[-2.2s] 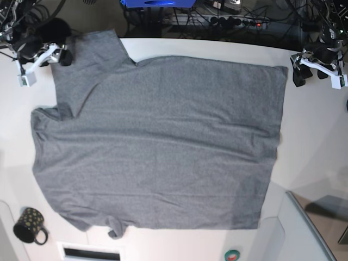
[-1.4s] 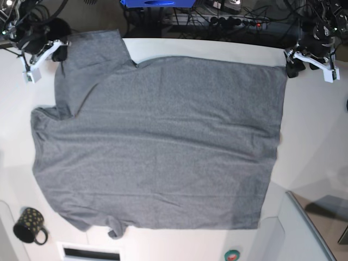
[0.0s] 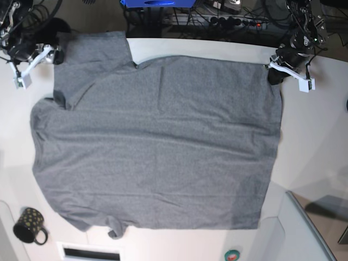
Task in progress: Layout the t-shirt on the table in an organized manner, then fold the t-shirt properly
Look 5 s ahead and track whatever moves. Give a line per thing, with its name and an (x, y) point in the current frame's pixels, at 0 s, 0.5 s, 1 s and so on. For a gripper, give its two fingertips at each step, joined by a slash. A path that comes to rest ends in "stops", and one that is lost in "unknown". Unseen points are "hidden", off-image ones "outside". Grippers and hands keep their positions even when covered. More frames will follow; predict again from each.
grey t-shirt: (154, 138) (154, 138) (152, 136) (152, 134) (152, 134) (152, 135) (150, 137) (149, 146) (149, 158) (150, 164) (151, 166)
robot's left gripper: (273, 80)/(272, 80) (273, 80)/(272, 80) (272, 80)/(272, 80) (277, 77)/(276, 77) (277, 76)/(277, 76) (276, 82)/(276, 82) (274, 100)/(273, 101) (280, 121)/(279, 122) (275, 131)/(275, 131) (278, 137)/(277, 138) (280, 149)/(280, 149)
robot's right gripper: (59, 65)/(40, 64) (74, 71)/(55, 72) (63, 55)/(62, 55) (60, 53)/(59, 53) (61, 51)/(60, 51) (54, 60)/(54, 61) (50, 81)/(50, 81) (49, 99)/(48, 99) (45, 120)/(44, 120) (54, 143)/(53, 143) (63, 159)/(63, 159)

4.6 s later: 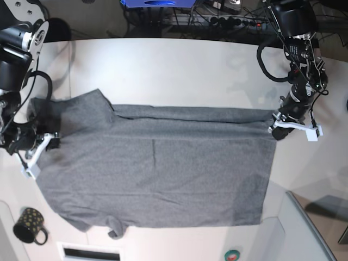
robot's left gripper: (278, 137)/(277, 138) (281, 152)/(280, 152) (277, 158)/(277, 158) (278, 159)/(278, 159) (277, 156)/(277, 157) (289, 150)/(271, 165) (321, 108)/(303, 124) (335, 86)/(319, 101) (335, 84)/(318, 99) (331, 79)/(315, 94) (331, 79)/(315, 95)
robot's right gripper: (56, 147)/(55, 147) (66, 157)/(65, 157) (65, 160)/(64, 160) (65, 163)/(64, 163) (67, 164)/(66, 164) (65, 167)/(49, 166) (83, 115)/(67, 112) (98, 120)/(85, 115) (94, 112)/(80, 108) (88, 106)/(86, 105) (94, 115)/(77, 110)

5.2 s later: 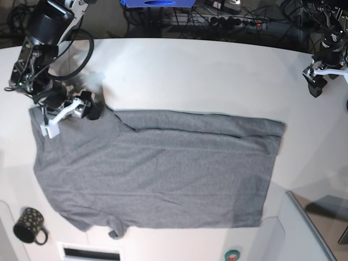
robot's left gripper: (331, 79)/(315, 95) (332, 79)/(316, 95) (332, 79)/(316, 95) (332, 79)/(316, 94) (332, 79)/(316, 94) (332, 79)/(316, 94) (332, 79)/(316, 94) (329, 80)/(312, 95) (312, 100)/(295, 114) (286, 123)/(271, 135) (281, 125)/(272, 132)
robot's right gripper: (94, 118)/(77, 113) (88, 109)/(86, 109) (84, 111)/(68, 105) (88, 120)/(72, 114) (84, 121)/(76, 118) (83, 121)/(83, 121) (95, 164)/(94, 164) (112, 192)/(98, 191) (63, 150)/(42, 149) (55, 132)/(34, 130) (43, 125)/(27, 119)

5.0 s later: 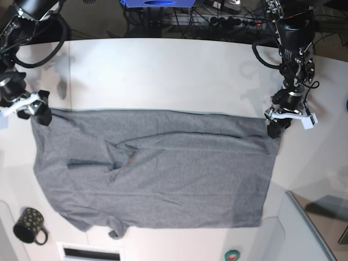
grey t-shirt: (154, 170) (153, 170) (155, 167) (156, 165) (156, 165) (159, 160) (162, 149) (163, 151) (163, 157) (164, 138) (166, 127)
robot's left gripper: (281, 125)/(272, 132) (271, 131)/(270, 132) (273, 127)/(272, 128) (275, 125)/(274, 126) (275, 125)/(274, 126) (277, 125)/(276, 125) (285, 131)/(284, 132) (292, 125)/(291, 125) (302, 166)/(300, 167) (295, 107)/(293, 107) (294, 94)/(293, 94)
robot's right gripper: (43, 125)/(27, 119) (46, 115)/(36, 103) (37, 127)/(30, 113) (41, 131)/(32, 118) (43, 127)/(35, 116) (45, 116)/(44, 116) (40, 118)/(39, 117) (33, 115)/(32, 115) (26, 160)/(24, 159) (42, 91)/(41, 90) (44, 71)/(43, 71)

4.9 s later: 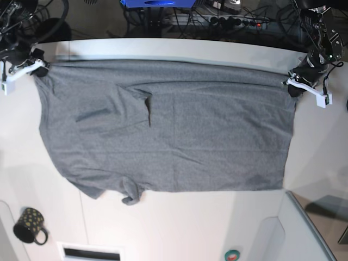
grey t-shirt: (166, 128) (168, 125) (170, 121) stops
robot's left gripper: (294, 94)/(293, 95) (296, 89)/(295, 90) (295, 83)/(294, 83) (324, 70)/(309, 83) (310, 77)/(308, 79) (296, 82)/(296, 82) (306, 73)/(302, 77) (304, 76)/(300, 81) (301, 81)/(298, 86) (299, 85)/(296, 88) (297, 102)/(297, 103)
robot's right gripper: (40, 77)/(39, 76) (51, 66)/(50, 66) (56, 69)/(46, 64) (51, 64)/(38, 56) (41, 83)/(27, 78) (77, 86)/(77, 86) stops

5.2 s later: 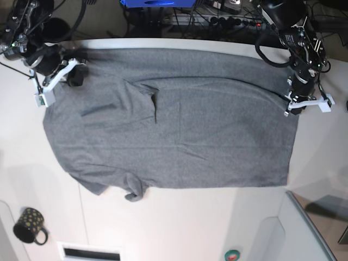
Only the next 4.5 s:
robot's left gripper: (295, 112)/(294, 113) (292, 123)/(291, 124) (289, 125)/(289, 126) (309, 111)/(303, 129) (295, 103)/(292, 107) (306, 89)/(306, 89) (315, 103)/(315, 103) (310, 96)/(310, 96) (310, 110)/(310, 110) (295, 103)/(295, 103)
robot's right gripper: (78, 87)/(77, 87) (79, 87)/(78, 87) (76, 87)/(75, 87) (75, 87)/(74, 87) (74, 90)/(73, 90) (69, 92)/(68, 92) (69, 95)/(63, 96) (79, 82)/(69, 85) (80, 94)/(73, 96) (81, 82)/(81, 82)

